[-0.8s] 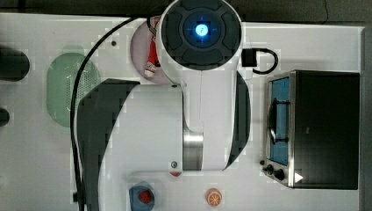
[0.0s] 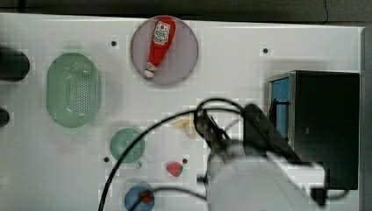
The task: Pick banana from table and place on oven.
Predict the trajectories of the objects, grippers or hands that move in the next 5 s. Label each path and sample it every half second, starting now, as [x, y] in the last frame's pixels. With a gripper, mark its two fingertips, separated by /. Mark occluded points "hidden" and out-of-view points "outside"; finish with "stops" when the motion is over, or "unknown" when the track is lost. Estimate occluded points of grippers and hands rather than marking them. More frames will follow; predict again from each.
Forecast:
peeled toy banana: [192, 124] [192, 124] [192, 124] hidden hidden [197, 123] hidden [217, 110] [228, 98] [332, 136] [328, 140]
gripper: [237, 160]/[209, 124] [216, 136]/[196, 114] [207, 129]/[190, 110] [204, 138]/[188, 121] [205, 133]/[195, 122] [202, 124]/[196, 117] [204, 135]/[197, 126] [219, 128]/[206, 114] [253, 118]/[242, 106] [333, 142]/[323, 132] [363, 161]/[339, 142]

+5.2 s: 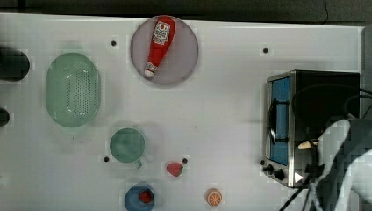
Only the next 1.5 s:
gripper: [363, 152]/[334, 131] [344, 126]/[312, 107] [279, 145]/[247, 115] [208, 152]/[174, 119]

